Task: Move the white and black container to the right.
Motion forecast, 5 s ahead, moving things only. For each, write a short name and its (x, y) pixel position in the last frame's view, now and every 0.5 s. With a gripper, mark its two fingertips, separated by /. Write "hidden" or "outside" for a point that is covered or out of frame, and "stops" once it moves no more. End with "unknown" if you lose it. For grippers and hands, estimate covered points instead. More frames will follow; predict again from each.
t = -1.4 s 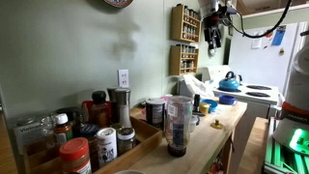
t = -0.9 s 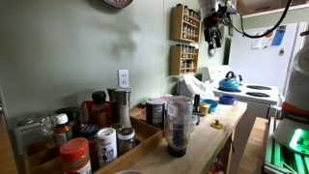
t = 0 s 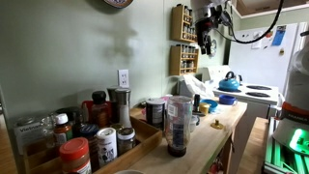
gripper: (209, 55)/(204, 55) (202, 65)/(200, 65) (191, 68)/(192, 67) (176, 70)/(178, 70) (170, 75)/(167, 77) (163, 81)/(158, 83) (159, 91)/(155, 98) (156, 95)/(150, 103) (155, 98)/(149, 105) (159, 100)/(153, 107) (159, 101)/(154, 108)

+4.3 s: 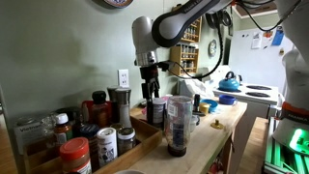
white and black container: (155, 114) (155, 114) (157, 106) (158, 96) (166, 86) (179, 78) (184, 78) (185, 81) (179, 86) (179, 90) (180, 93)
gripper: (157, 99)/(151, 106) (159, 101)/(154, 108) (160, 100)/(154, 106) (163, 74)/(160, 78) (168, 75)/(162, 79) (186, 66)/(178, 70) (187, 69)/(181, 73) (187, 70)/(186, 73) (180, 75)/(179, 78) (183, 78)/(181, 83) (183, 82)/(181, 86)

